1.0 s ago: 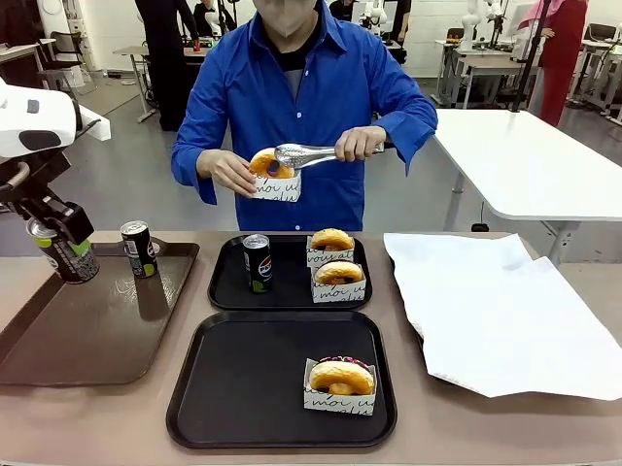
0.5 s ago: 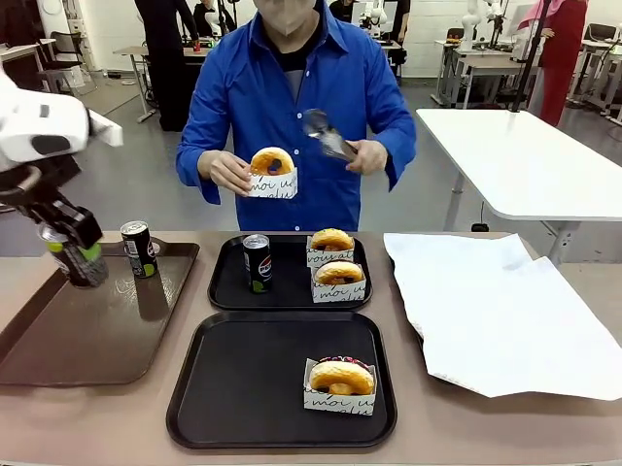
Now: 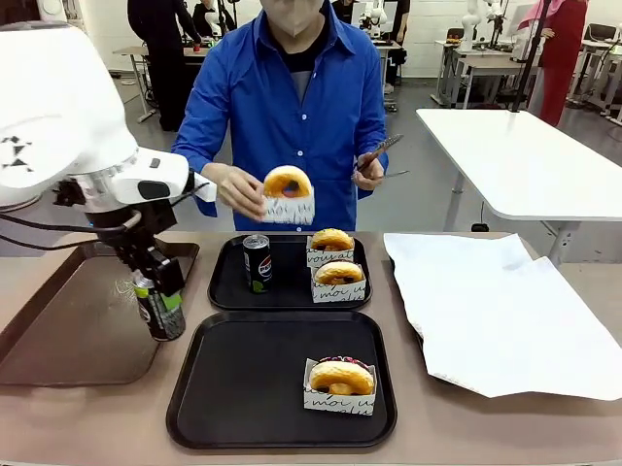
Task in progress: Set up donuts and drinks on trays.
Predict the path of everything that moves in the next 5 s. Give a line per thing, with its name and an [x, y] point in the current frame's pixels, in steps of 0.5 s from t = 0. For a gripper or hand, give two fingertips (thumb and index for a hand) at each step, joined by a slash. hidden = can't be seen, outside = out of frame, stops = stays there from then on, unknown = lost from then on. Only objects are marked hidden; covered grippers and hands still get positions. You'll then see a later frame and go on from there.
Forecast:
black soda can: [158, 306] [54, 324] [6, 329] [25, 311] [97, 294] [168, 295] [204, 315] [219, 331] stops
red-glazed donut: [288, 186] [324, 288] [336, 331] stops
white printed paper box: [288, 206] [323, 306] [334, 346] stops
metal tongs: [379, 161] [394, 167] [392, 169] [369, 162] [351, 154] [351, 152] [363, 157] [374, 162] stops
hand on the left: [264, 187]/[263, 202] [298, 284]/[299, 304] [297, 284]/[295, 303] [249, 244]/[244, 256] [218, 234]/[214, 244] outside outside outside outside outside outside
hand on the right: [360, 163]/[363, 178] [371, 166]/[377, 182] [370, 168]/[377, 183] [349, 164]/[355, 179] [334, 159]/[338, 173] [334, 158]/[338, 173] [345, 161]/[350, 176] [355, 164]/[360, 181] stops
robot's left gripper: [173, 304]/[154, 288] [104, 309]/[86, 296] outside [14, 309]/outside [106, 285]/[86, 269] [185, 296]/[168, 279] [220, 316]/[201, 300] [233, 334]/[215, 317] [237, 337]/[215, 316] [239, 321]/[208, 294] [227, 307]/[195, 278]

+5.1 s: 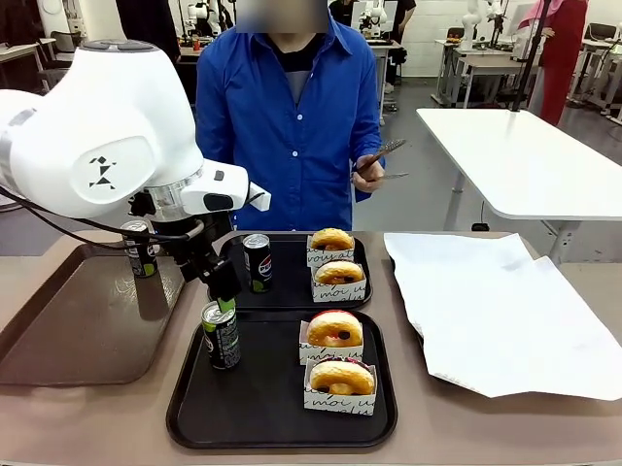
robot's left gripper: [228, 308]/[196, 280] [229, 310]/[197, 282] [225, 300]/[192, 274] [104, 222]/[59, 207] [15, 259]/outside [14, 266]/outside [11, 238]/outside outside outside outside outside

